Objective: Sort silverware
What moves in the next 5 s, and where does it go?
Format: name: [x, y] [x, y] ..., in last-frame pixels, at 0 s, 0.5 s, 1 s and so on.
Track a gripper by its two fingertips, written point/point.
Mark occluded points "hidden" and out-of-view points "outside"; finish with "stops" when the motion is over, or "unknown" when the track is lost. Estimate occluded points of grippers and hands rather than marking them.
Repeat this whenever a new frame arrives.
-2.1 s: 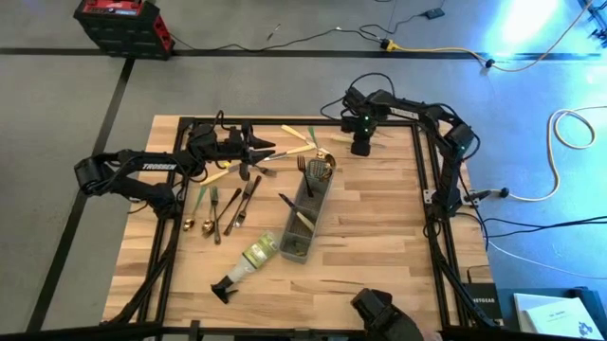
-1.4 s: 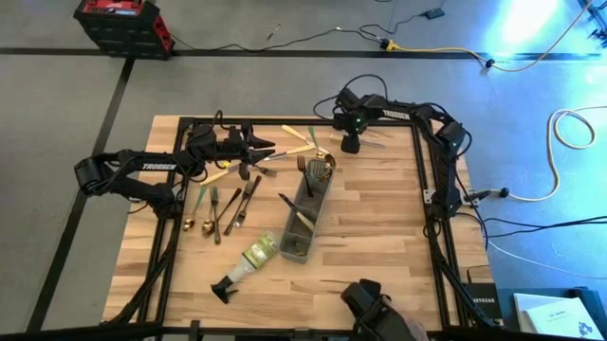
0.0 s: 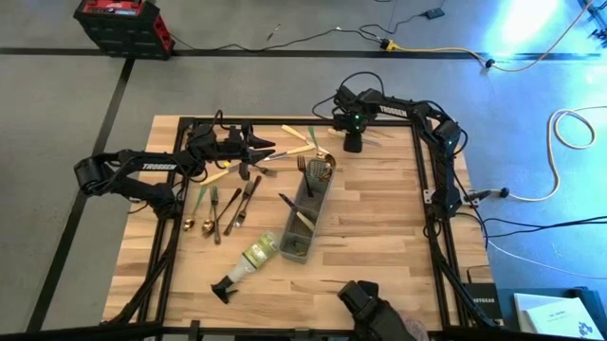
cream-handled knife: [355, 137] [355, 138] [356, 138] [356, 141] [358, 144] [359, 145] [363, 147] [369, 142] [373, 134] hidden hidden
robot's right gripper: [350, 140]/[351, 135] [343, 137]/[344, 133] [345, 141]/[346, 137] [346, 142]/[347, 139] [347, 144]/[348, 142] [347, 145]/[347, 143] [352, 146]/[352, 144] [355, 142]/[355, 140] [358, 130]/[359, 128] [337, 134]/[337, 131] [327, 146]/[326, 143]

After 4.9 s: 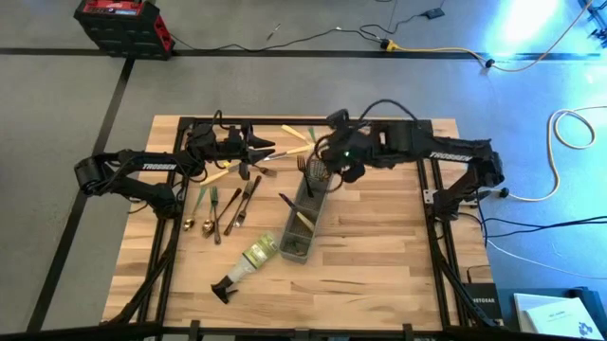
cream-handled knife: hidden [322, 138] [312, 162] [303, 186] [302, 197] [303, 199] [304, 200] [304, 201] [304, 201] [304, 201] [302, 206]
robot's right gripper: [329, 141]/[328, 139] [312, 158]/[310, 157] [305, 180]/[303, 180] [302, 200]/[299, 201] [300, 206]/[298, 207] [303, 206]/[299, 208] [305, 206]/[301, 208] stops

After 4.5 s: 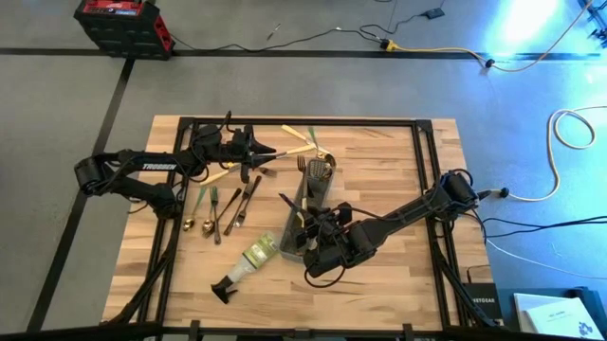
cream-handled knife: [304, 201] [302, 206] [300, 212] stops
robot's left gripper: [276, 152]/[276, 157] [276, 152]/[276, 157] [270, 147]/[269, 152] [265, 136]/[267, 140] [288, 132]/[289, 136] [295, 147]/[296, 150] [297, 144]/[298, 148] [296, 145]/[297, 149] [297, 151]/[297, 155] stops
robot's right gripper: [306, 207]/[302, 209] [308, 207]/[300, 210] [310, 205]/[302, 207] [347, 193]/[345, 186] [360, 192]/[360, 184] stops

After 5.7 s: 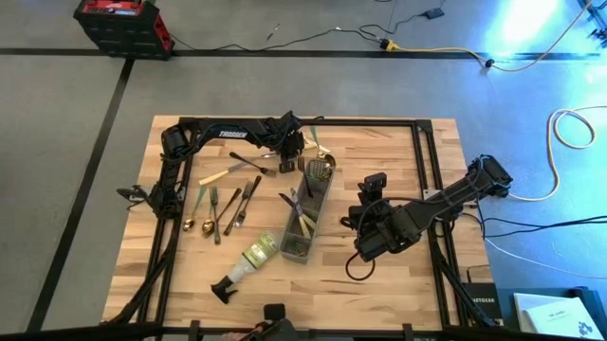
cream-handled knife: [288, 152] [288, 151] [288, 150] [287, 150] [287, 150] [287, 152] [284, 154] [276, 154] [261, 148] hidden hidden
dark metal fork: [305, 176] [305, 176] [305, 176] [305, 176] [305, 176] [305, 176] [305, 176] [305, 176] [303, 182] [298, 198] [301, 204]
robot's left gripper: [295, 153]/[295, 153] [295, 151]/[295, 153] [296, 147]/[296, 156] [297, 142]/[297, 151] [298, 147]/[299, 155] [298, 151]/[298, 154] [296, 152]/[296, 154] [288, 153]/[288, 155] [275, 146]/[275, 148] [258, 142]/[258, 145] [253, 140]/[253, 143]

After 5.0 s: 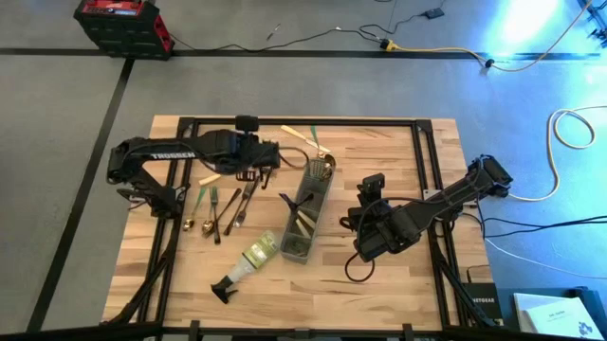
cream-handled knife: hidden hidden [275, 173] [283, 185] [289, 197] [294, 206] [300, 210] [302, 210] hidden hidden hidden
robot's left gripper: [253, 140]/[253, 143] [268, 165]/[267, 167] [290, 180]/[289, 180] [297, 198]/[295, 197] [298, 207]/[296, 207] [299, 209]/[294, 208] [300, 212]/[293, 209] [285, 187]/[281, 190] [257, 192]/[257, 200] [255, 211]/[257, 219] [254, 212]/[256, 221]
robot's right gripper: [359, 194]/[358, 186] [358, 194]/[358, 186] [361, 185]/[365, 177] [361, 190]/[366, 182] [361, 194]/[365, 186] [361, 194]/[365, 187] [361, 194]/[365, 187] [349, 203]/[353, 195] [316, 230]/[313, 220] [298, 215]/[293, 207] [294, 213]/[290, 204]

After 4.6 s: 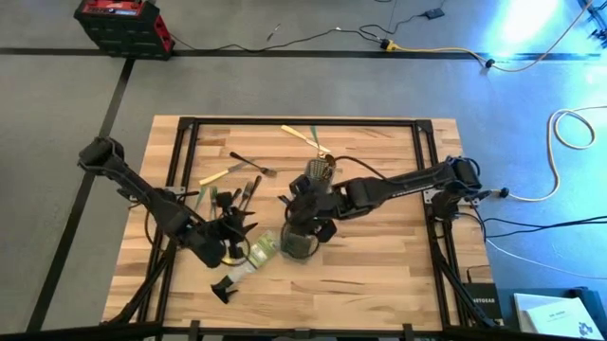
robot's left gripper: [256, 213]/[258, 221] [254, 212]/[256, 221] [255, 210]/[257, 219] [270, 216]/[272, 224] [283, 220]/[283, 229] stops
robot's right gripper: [297, 212]/[293, 205] [294, 217]/[291, 208] [290, 209]/[288, 199] [290, 222]/[288, 213] [294, 220]/[291, 211] [289, 220]/[287, 211] [290, 223]/[288, 214] [288, 214]/[287, 205] [288, 211]/[286, 202] [288, 205]/[286, 196] [293, 208]/[291, 199]

